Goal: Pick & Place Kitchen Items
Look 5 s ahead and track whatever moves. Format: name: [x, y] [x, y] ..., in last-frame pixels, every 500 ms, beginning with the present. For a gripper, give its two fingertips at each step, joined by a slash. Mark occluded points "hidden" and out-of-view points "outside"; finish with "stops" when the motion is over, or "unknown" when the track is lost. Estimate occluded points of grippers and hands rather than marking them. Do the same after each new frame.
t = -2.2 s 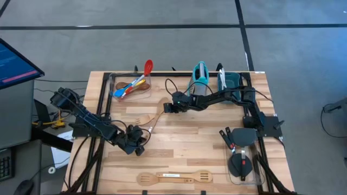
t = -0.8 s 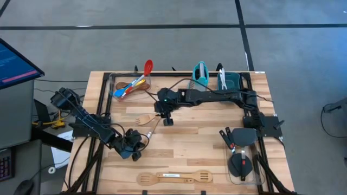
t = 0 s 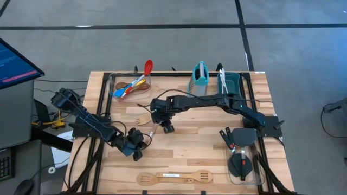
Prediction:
wooden spoon: [157, 122] [157, 122] [157, 122] [157, 123] [160, 124] [163, 126] stops
robot's left gripper: [147, 146]/[147, 146] [155, 143]/[155, 143] [151, 134]/[151, 134] [151, 124]/[151, 124] [161, 126]/[161, 126] [163, 129]/[163, 129] [156, 132]/[156, 132] [150, 135]/[150, 135] [146, 144]/[146, 144] [146, 142]/[146, 142] [147, 141]/[147, 141]
robot's right gripper: [160, 125]/[158, 121] [163, 122]/[162, 120] [165, 125]/[165, 125] [162, 132]/[162, 132] [163, 134]/[163, 134] [166, 135]/[166, 135] [167, 127]/[167, 127] [164, 115]/[164, 115] [162, 121]/[162, 121] [165, 120]/[165, 120] [166, 124]/[164, 120]

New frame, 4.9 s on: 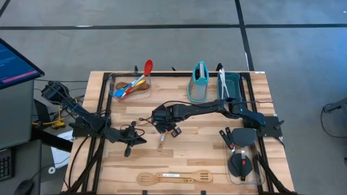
wooden spoon: [165, 127] [165, 127] [165, 127] [165, 127] [175, 129] stops
robot's left gripper: [146, 142]/[146, 142] [151, 128]/[151, 128] [160, 120]/[160, 120] [166, 117]/[166, 118] [173, 118]/[173, 118] [173, 131]/[173, 131] [170, 141]/[170, 141] [170, 143]/[170, 143] [169, 144]/[169, 144] [157, 136]/[157, 136] [157, 131]/[157, 131]
robot's right gripper: [166, 125]/[163, 122] [170, 119]/[170, 119] [169, 119]/[168, 119] [175, 120]/[175, 120] [183, 117]/[183, 117] [186, 120]/[186, 120] [187, 113]/[187, 113] [189, 111]/[189, 111] [191, 118]/[191, 118] stops

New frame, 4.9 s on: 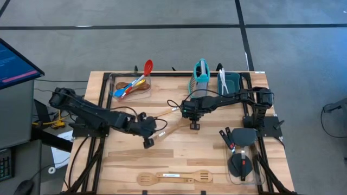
wooden spoon: [173, 129] [172, 129] [172, 129] [171, 129] [171, 129] [171, 129] [170, 129] [170, 129] [164, 123] [146, 103] [137, 74]
robot's left gripper: [156, 131]/[156, 131] [156, 132]/[156, 133] [158, 133]/[159, 136] [159, 132]/[162, 139] [160, 134]/[163, 141] [162, 136]/[165, 142] [163, 137]/[164, 139] [163, 137]/[164, 139] [163, 135]/[164, 137] [153, 107]/[154, 109] [130, 86]/[131, 87]
robot's right gripper: [191, 117]/[191, 117] [190, 117]/[190, 117] [190, 117]/[190, 117] [189, 117]/[189, 117] [188, 117]/[188, 117] [188, 117]/[188, 117] [188, 117]/[188, 117] [188, 117]/[188, 117] [189, 118]/[189, 118] [192, 125]/[192, 125] [186, 133]/[186, 133]

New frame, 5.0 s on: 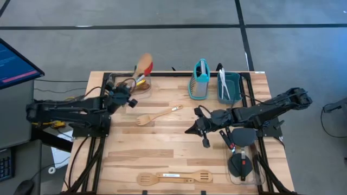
robot's left gripper: [129, 85]/[131, 87] [127, 78]/[129, 79] [129, 79]/[131, 80] [130, 81]/[131, 82] [128, 80]/[132, 83] [128, 78]/[132, 80] [131, 75]/[134, 77] [144, 107]/[144, 107] [143, 119]/[143, 119] [142, 121]/[142, 121] [138, 122]/[138, 122]
robot's right gripper: [185, 133]/[185, 133] [184, 135]/[184, 135] [184, 135]/[184, 135] [184, 135]/[184, 135] [184, 135]/[184, 135] [184, 135]/[184, 135] [184, 135]/[184, 135] [183, 129]/[183, 129] [179, 124]/[179, 124] [176, 122]/[176, 122] [176, 121]/[176, 121]

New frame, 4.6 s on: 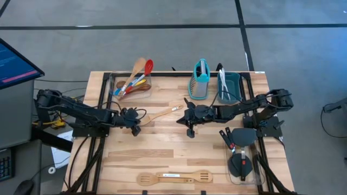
robot's right gripper: [176, 122]/[176, 122] [176, 120]/[176, 120] [177, 116]/[177, 116] [169, 115]/[169, 111] [172, 110]/[171, 102] [174, 110]/[173, 103] [174, 109]/[173, 104] [175, 111]/[175, 107] stops

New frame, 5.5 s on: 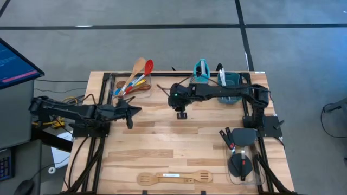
wooden fork: [154, 106] [152, 99] [150, 92] [145, 85] [144, 76] [141, 77] stops
robot's left gripper: [142, 109]/[142, 109] [133, 95]/[133, 95] [138, 107]/[139, 107] [140, 103]/[140, 103] [136, 96]/[136, 97] [138, 94]/[138, 96] [143, 84]/[145, 89] [150, 81]/[152, 85] [151, 85]/[153, 88] [149, 80]/[151, 84] [145, 76]/[147, 79]
robot's right gripper: [172, 109]/[172, 106] [175, 101]/[175, 98] [173, 95]/[173, 92] [168, 89]/[168, 86] [167, 81]/[169, 78] [165, 83]/[167, 80] [165, 83]/[166, 80] [165, 84]/[166, 81] [167, 80]/[169, 77] [167, 83]/[169, 80] [167, 85]/[168, 81]

